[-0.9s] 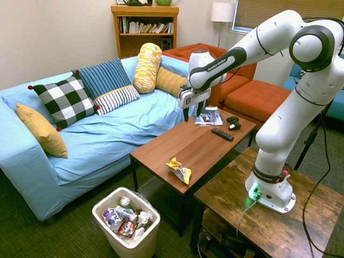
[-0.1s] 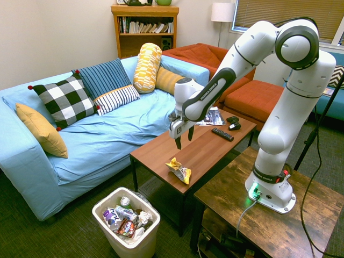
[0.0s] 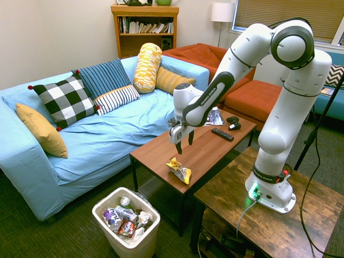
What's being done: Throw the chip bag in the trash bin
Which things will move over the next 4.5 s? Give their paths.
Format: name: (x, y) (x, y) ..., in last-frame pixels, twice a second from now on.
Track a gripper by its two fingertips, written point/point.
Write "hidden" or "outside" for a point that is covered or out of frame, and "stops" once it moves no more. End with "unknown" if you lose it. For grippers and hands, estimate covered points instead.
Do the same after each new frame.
yellow chip bag: (179, 171) (179, 171) (179, 171) (178, 171) (176, 170) (168, 169) (146, 178) (136, 191) (134, 195) (131, 208)
robot gripper: (181, 154)/(190, 145) (179, 170)/(188, 159) (174, 174)/(183, 164) (173, 173)/(181, 165) (175, 170)/(179, 165) (167, 170)/(170, 165) (141, 181)/(145, 177) (129, 195)/(134, 190) (127, 198)/(133, 192) (128, 196)/(135, 187)

